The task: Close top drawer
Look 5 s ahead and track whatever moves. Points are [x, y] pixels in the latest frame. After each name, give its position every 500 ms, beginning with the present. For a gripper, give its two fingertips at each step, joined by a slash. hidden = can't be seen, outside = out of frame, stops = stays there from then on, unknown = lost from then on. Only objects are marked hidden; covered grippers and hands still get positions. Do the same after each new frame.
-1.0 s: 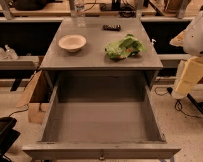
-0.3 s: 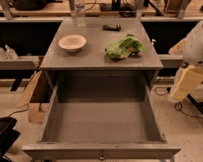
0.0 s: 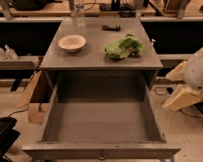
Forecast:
gray top drawer: [102, 113] [102, 113] [102, 113] [102, 113] [102, 113] [102, 113] [102, 113] [101, 107] [101, 105] [102, 101] [102, 98]
gripper with yellow fingers: [166, 77]/[163, 107] [160, 115]/[159, 127] [154, 149]/[154, 154] [154, 155]/[154, 158] [154, 161]/[154, 161] [145, 161]/[146, 161] [129, 160]/[129, 161] [124, 153]/[124, 157] [122, 148]/[122, 152] [121, 145]/[122, 149] [120, 140]/[120, 143]

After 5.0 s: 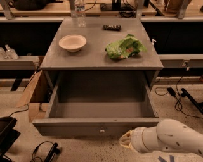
gray top drawer: [102, 98] [102, 96] [102, 95] [102, 93] [102, 93] [102, 92] [102, 89] [102, 87] [102, 87] [102, 87] [102, 85]
gripper with yellow fingers: [120, 140]/[120, 143] [120, 135]/[120, 138] [120, 132]/[120, 134] [120, 129]/[120, 132] [120, 128]/[120, 131] [120, 126]/[120, 136] [123, 117]/[122, 151] [123, 116]/[121, 149] [121, 121]/[118, 140] [120, 124]/[120, 127] [123, 116]/[123, 119]

